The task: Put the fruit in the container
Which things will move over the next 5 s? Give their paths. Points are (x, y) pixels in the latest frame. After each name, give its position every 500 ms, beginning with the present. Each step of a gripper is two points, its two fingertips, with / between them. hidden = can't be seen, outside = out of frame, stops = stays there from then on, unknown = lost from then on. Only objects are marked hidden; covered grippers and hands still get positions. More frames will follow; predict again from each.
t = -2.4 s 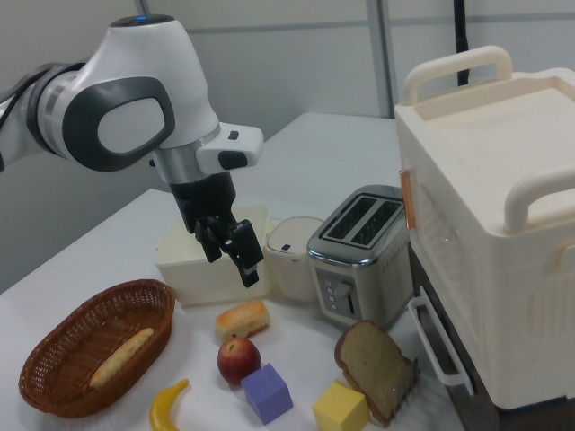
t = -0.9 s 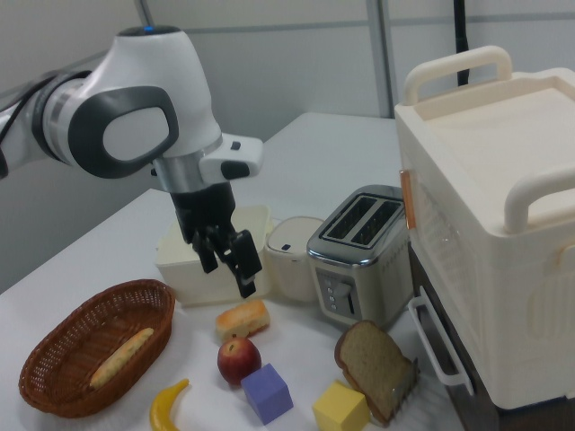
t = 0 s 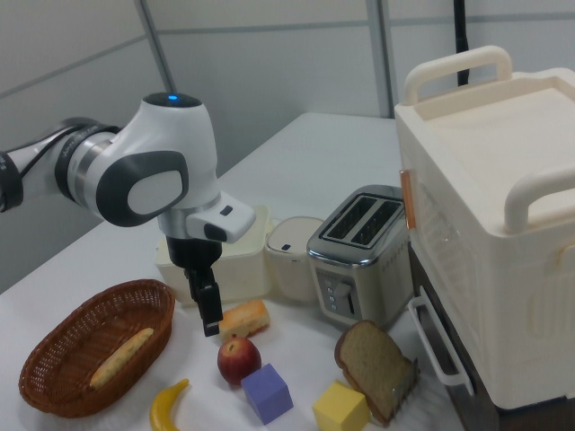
red apple: (239, 361) (239, 361) (239, 361) (239, 361) (239, 361) (239, 361) (238, 361) (238, 361) (237, 361) (237, 360) (233, 316)
gripper: (213, 333)/(200, 298) (202, 339)/(202, 303) (214, 337)/(223, 300) (228, 337)/(257, 301) (212, 361)/(248, 332) (210, 355)/(242, 324) (217, 357)/(250, 326) (218, 372)/(250, 341) (226, 380)/(255, 349) (230, 378)/(252, 350) (234, 338)/(253, 308)

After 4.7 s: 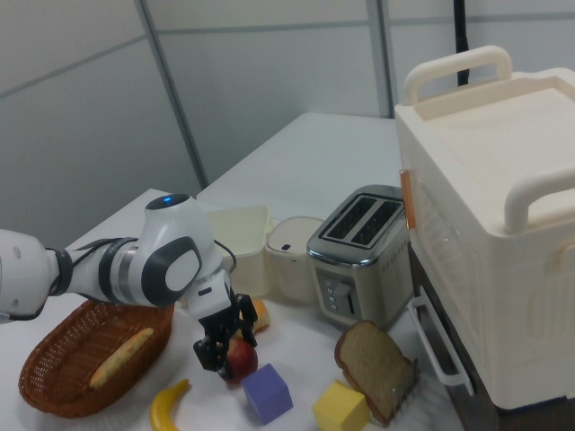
red apple: (236, 360) (231, 294) (224, 262) (217, 241) (211, 221) (217, 218) (221, 224) (226, 238) (235, 252) (245, 267) (244, 268)
gripper: (230, 377)/(252, 348) (231, 307)/(248, 276) (214, 270)/(222, 240) (220, 239)/(214, 212) (224, 226)/(209, 205) (230, 220)/(213, 201) (240, 233)/(221, 217) (238, 241)/(218, 226) (238, 246)/(218, 232) (239, 247)/(215, 230) (243, 244)/(219, 227)

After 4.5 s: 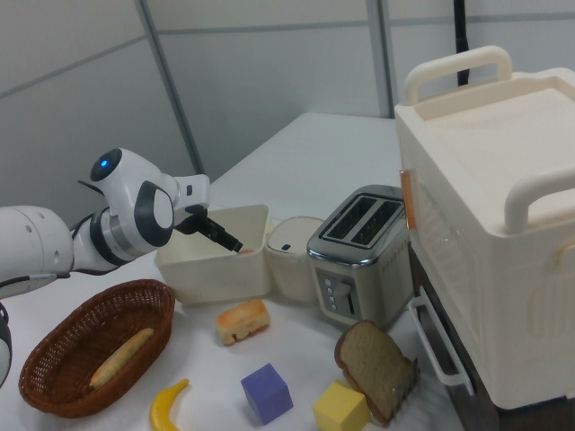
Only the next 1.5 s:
gripper: (239, 247)/(215, 230) (244, 244)/(221, 227) (211, 240)/(184, 231) (217, 270)/(188, 254)

